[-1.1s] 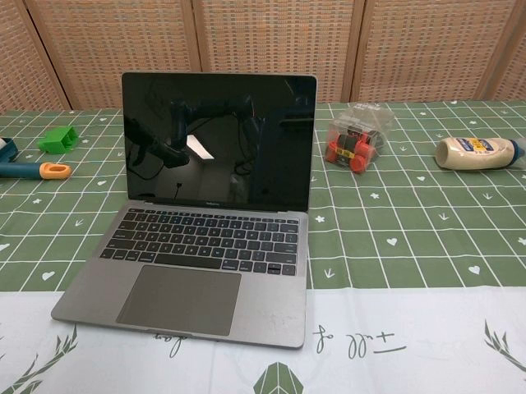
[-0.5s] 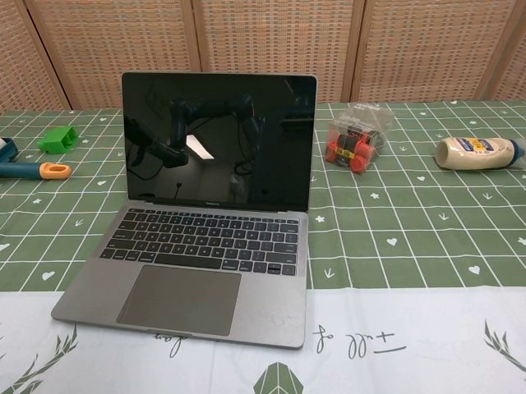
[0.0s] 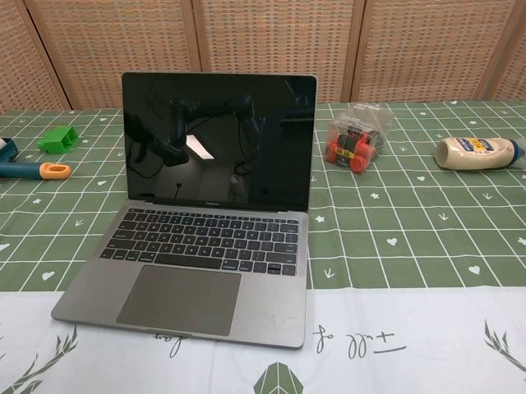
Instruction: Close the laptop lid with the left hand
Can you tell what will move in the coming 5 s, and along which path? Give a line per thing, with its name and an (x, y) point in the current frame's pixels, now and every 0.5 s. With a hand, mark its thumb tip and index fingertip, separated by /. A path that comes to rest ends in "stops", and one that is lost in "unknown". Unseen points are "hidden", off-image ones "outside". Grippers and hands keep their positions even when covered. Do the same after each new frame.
gray laptop: (204, 213) (204, 213) (204, 213) (204, 213) (204, 213) (202, 213) (198, 215) (198, 224) (195, 237) (192, 257) (191, 272)
left robot hand: outside outside (118, 42)/(167, 30) (197, 54)/(230, 51) (219, 79)/(244, 72) (213, 73)/(243, 73) (206, 75)/(238, 79) (197, 86)/(236, 94) (168, 113)/(218, 125) (130, 164)/(188, 178) (111, 221)/(169, 232)

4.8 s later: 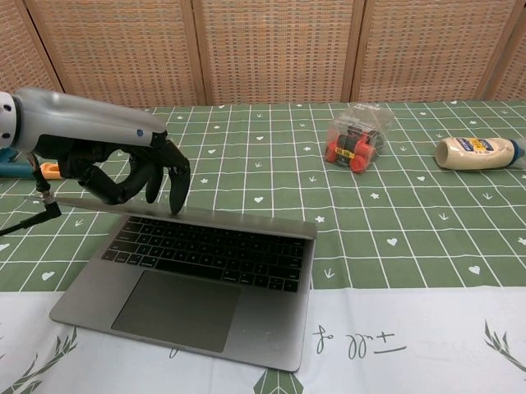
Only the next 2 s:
left robot hand: (117, 199)/(175, 213) (102, 253)/(160, 261) (96, 292)/(156, 294) (81, 272)/(149, 244) (30, 222)/(85, 122)

